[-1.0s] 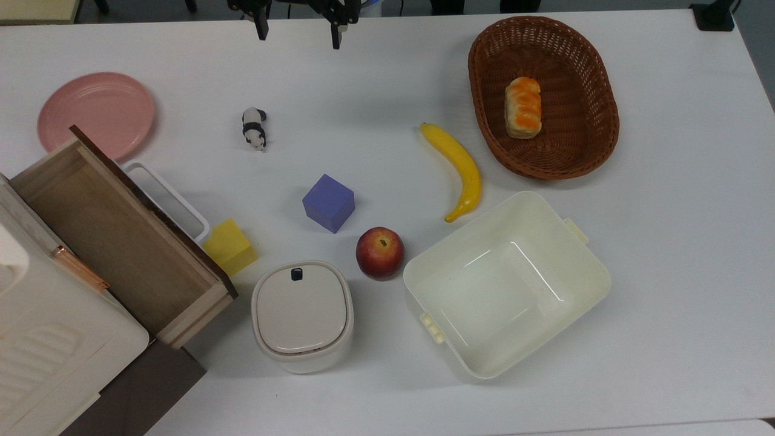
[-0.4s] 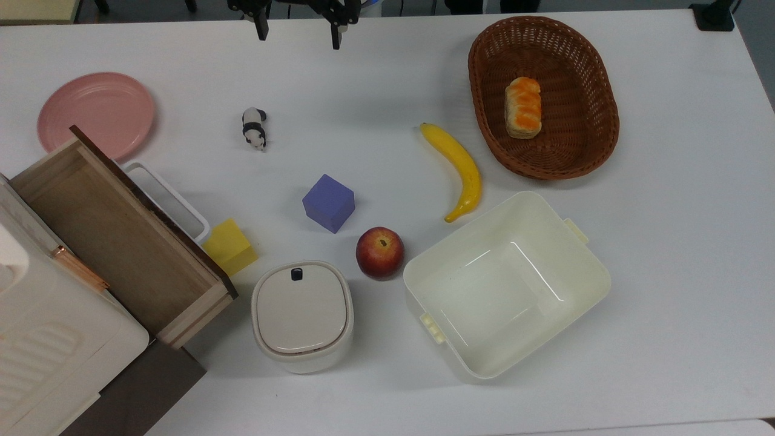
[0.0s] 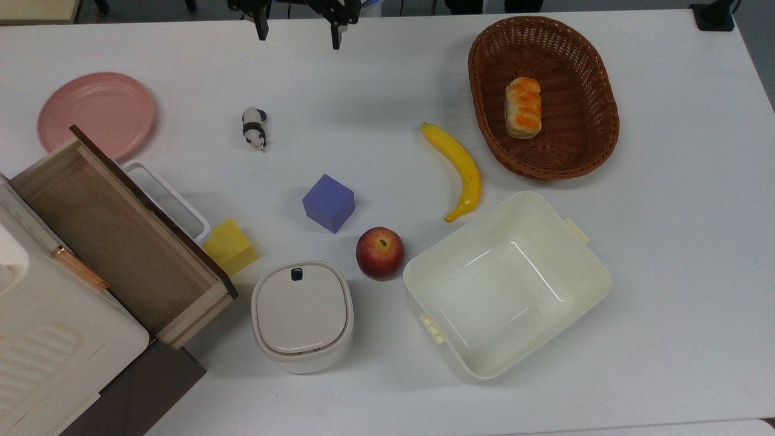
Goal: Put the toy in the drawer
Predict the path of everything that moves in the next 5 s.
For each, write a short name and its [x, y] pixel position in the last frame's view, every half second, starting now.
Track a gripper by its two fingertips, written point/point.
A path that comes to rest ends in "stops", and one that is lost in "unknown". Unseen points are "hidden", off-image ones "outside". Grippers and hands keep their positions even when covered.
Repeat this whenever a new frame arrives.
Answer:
gripper: [266, 35]/[333, 43] [267, 36]/[334, 42] [268, 37]/[335, 43] [233, 57]/[295, 64] [235, 79]/[293, 86] [226, 89]/[281, 96] [225, 110]/[277, 115] [224, 113]/[274, 117] [226, 116]/[274, 120] [239, 120]/[260, 121] [239, 120]/[259, 121]

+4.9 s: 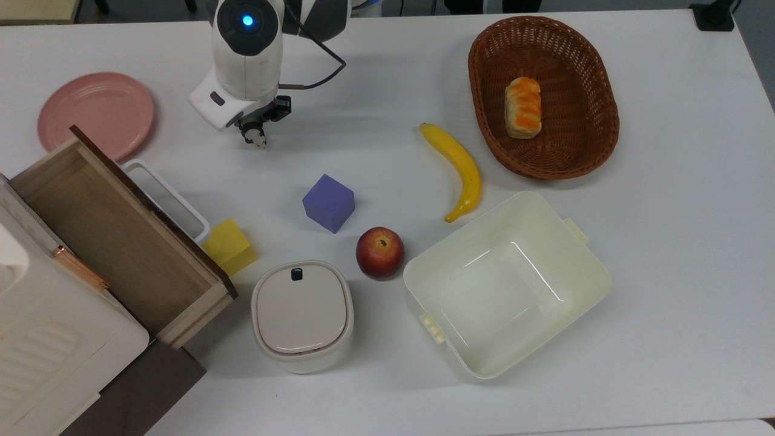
black and white toy panda: [254, 128] [251, 132] [241, 130] [205, 124] [147, 149] [98, 164] [74, 172] [71, 179] [65, 186] [70, 207] [68, 205]
gripper: [239, 120]/[259, 121] [235, 124]/[256, 125] [234, 125]/[259, 128] [191, 116]/[218, 122] [132, 131]/[158, 138] [93, 156]/[117, 165] [69, 159]/[91, 168] [73, 172]/[94, 182] [67, 167]/[102, 184] [79, 167]/[126, 186] [204, 112]/[264, 118]

